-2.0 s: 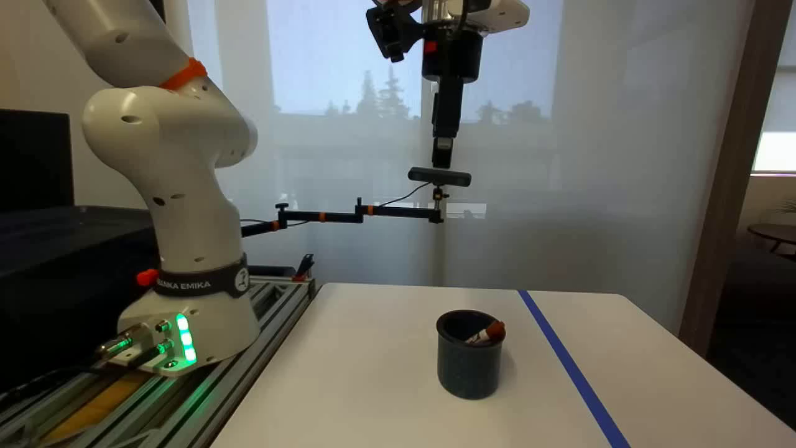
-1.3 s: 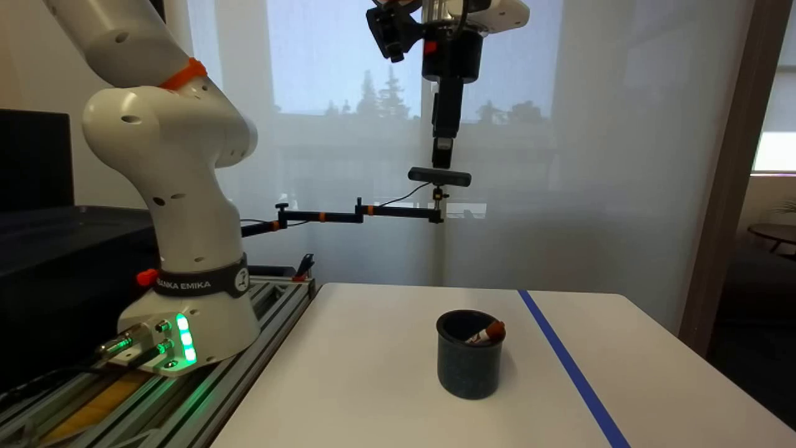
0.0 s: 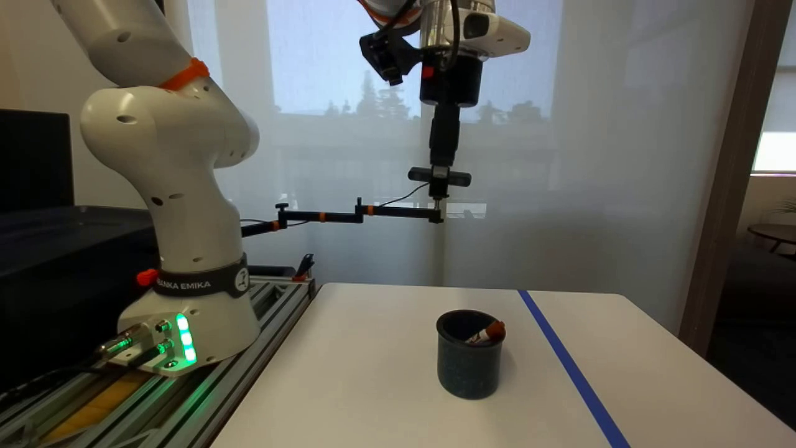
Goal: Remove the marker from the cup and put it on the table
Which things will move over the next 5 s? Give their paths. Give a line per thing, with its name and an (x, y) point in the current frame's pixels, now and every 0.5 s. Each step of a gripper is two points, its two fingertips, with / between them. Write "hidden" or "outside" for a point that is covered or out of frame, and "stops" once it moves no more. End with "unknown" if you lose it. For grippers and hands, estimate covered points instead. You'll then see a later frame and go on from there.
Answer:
gripper: (438, 198)/(438, 190) (445, 271)/(447, 256) (453, 297)/(453, 276) (464, 303)/(462, 282) (492, 312)/(485, 292) (516, 318)/(504, 296) (520, 321)/(507, 298) (508, 319)/(504, 296) (498, 323)/(499, 300) (494, 331)/(497, 315) (495, 328)/(496, 324)

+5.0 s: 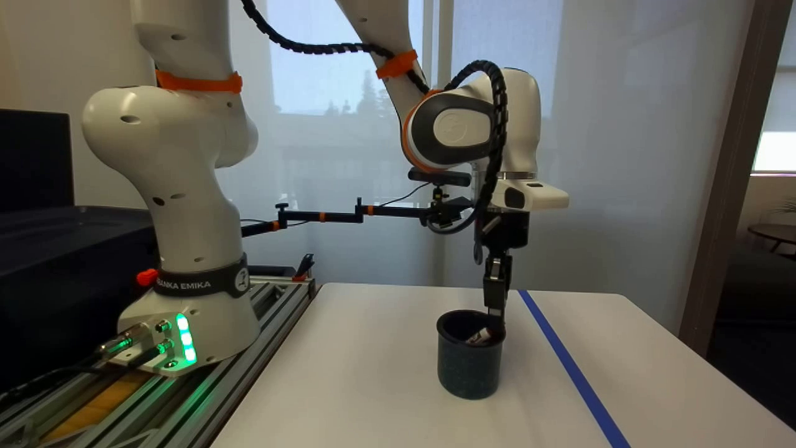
white marker with red-brown cap: (476, 342) (478, 338) (501, 307) (495, 293) (448, 338) (449, 389) (457, 440) hidden hidden hidden hidden
gripper: (495, 328)/(496, 324) (498, 324)/(499, 319) (526, 284)/(525, 280) (522, 267)/(523, 264) (469, 319)/(474, 315) (441, 393)/(449, 386) (469, 440)/(475, 430) outside outside outside (472, 381)/(491, 352)

